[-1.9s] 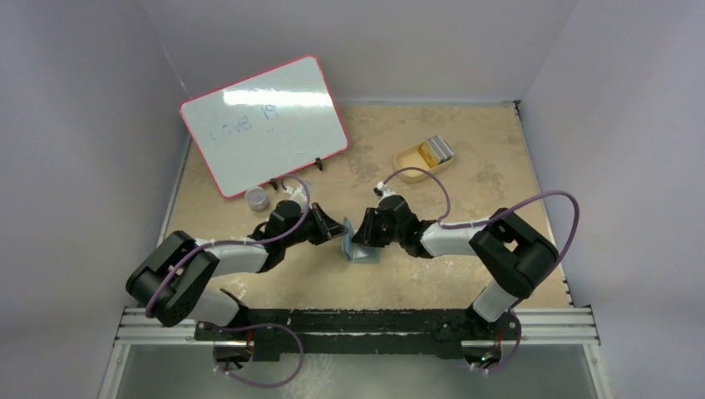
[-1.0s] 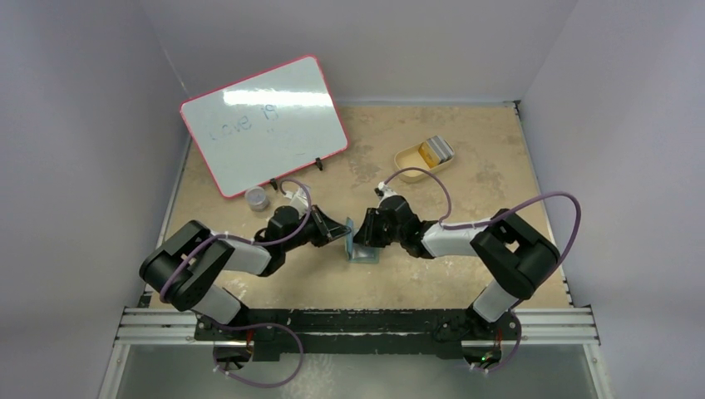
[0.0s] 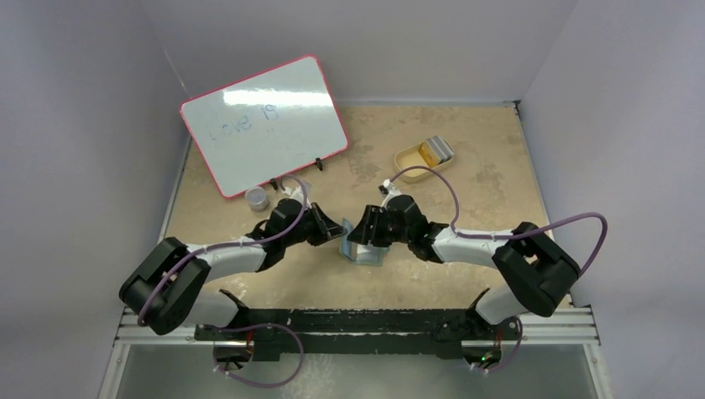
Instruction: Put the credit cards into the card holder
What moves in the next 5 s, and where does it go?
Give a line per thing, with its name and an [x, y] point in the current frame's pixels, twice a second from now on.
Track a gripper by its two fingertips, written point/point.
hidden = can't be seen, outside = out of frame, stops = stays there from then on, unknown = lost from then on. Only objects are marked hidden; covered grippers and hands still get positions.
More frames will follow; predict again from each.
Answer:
robot's right gripper: [348, 237]/[359, 238] [354, 242]/[356, 242] [351, 241]/[353, 241] [351, 241]/[353, 241] [351, 241]/[353, 241] [352, 241]/[356, 242] [352, 232]/[363, 233] [357, 234]/[362, 235] [369, 238]/[376, 239] [387, 187]/[399, 186] [422, 156]/[441, 152]

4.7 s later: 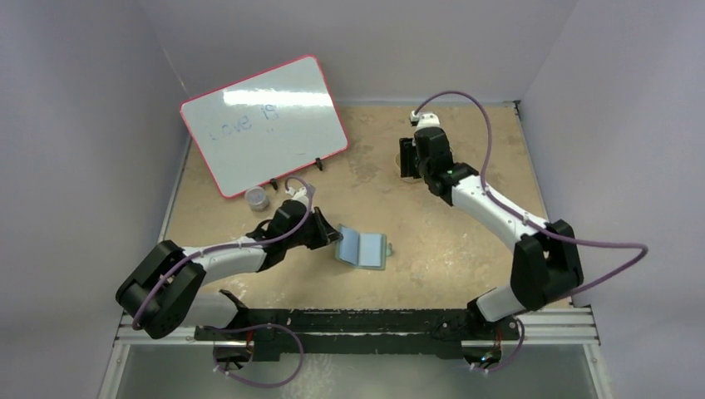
orange credit card: hidden hidden hidden hidden hidden [423, 176] [399, 205] [373, 234] [367, 240] [364, 241] [360, 243]
robot's right gripper: [404, 163]/[422, 161] [430, 154]/[450, 149] [433, 156]/[448, 151] [439, 152]/[446, 149] [440, 149]/[440, 149] [435, 155]/[435, 155] [397, 215]/[397, 215] [372, 240]/[372, 240] [373, 243]/[373, 243] [368, 245]/[368, 245] [368, 247]/[368, 247]

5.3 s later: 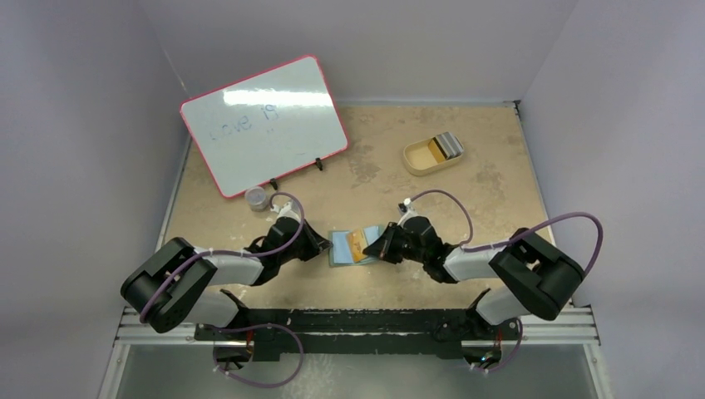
robot's left gripper: [331, 243]/[331, 243] [331, 243]/[331, 243] [331, 244]/[331, 243] [331, 244]/[331, 244] [331, 245]/[332, 244] [330, 246]/[332, 245] [323, 238]/[333, 233] [318, 222]/[335, 219] [311, 223]/[329, 223] stops
robot's right gripper: [363, 251]/[363, 251] [362, 247]/[362, 247] [357, 252]/[362, 253] [359, 246]/[369, 248] [348, 245]/[357, 246] [348, 248]/[357, 248] [362, 196]/[375, 195] [425, 141]/[441, 140] [439, 149]/[455, 144] [443, 152]/[456, 147] [447, 149]/[453, 147]

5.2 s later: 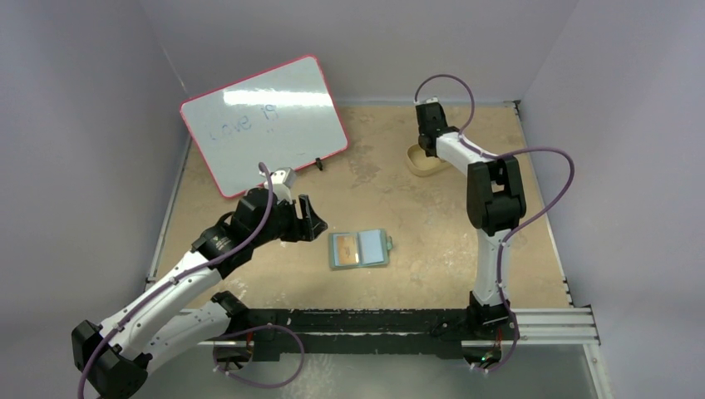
orange credit card with black stripe: hidden hidden hidden hidden hidden hidden [404, 152] [381, 170] [363, 186] [352, 223] [351, 244]
robot's left gripper: [307, 223]/[326, 225] [306, 223]/[326, 224] [306, 223]/[326, 224] [306, 223]/[326, 224] [306, 223]/[326, 224] [313, 221]/[331, 220] [333, 205]/[345, 200] [350, 189]/[358, 184] [358, 187]/[359, 187] [349, 219]/[349, 218] [350, 239]/[350, 239]
robot's right gripper: [448, 147]/[451, 145] [442, 148]/[458, 141] [444, 150]/[458, 144] [452, 144]/[454, 143] [453, 143]/[453, 143] [448, 136]/[448, 136] [410, 150]/[410, 150] [383, 181]/[383, 181] [375, 190]/[375, 190] [382, 206]/[391, 208] [375, 237]/[389, 238]

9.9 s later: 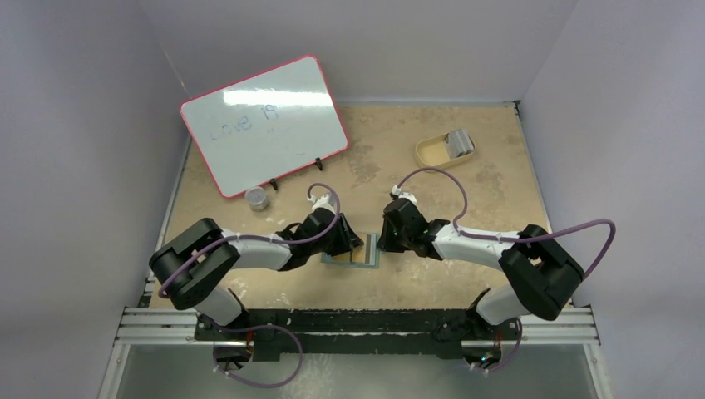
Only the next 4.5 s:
robot's left gripper: [356, 244]/[362, 242] [359, 244]/[368, 241] [332, 238]/[343, 233] [319, 246]/[331, 240] [326, 249]/[335, 243] [325, 246]/[334, 241] [320, 253]/[331, 246] [323, 254]/[335, 247] [335, 248]/[339, 245] [338, 247]/[338, 246]

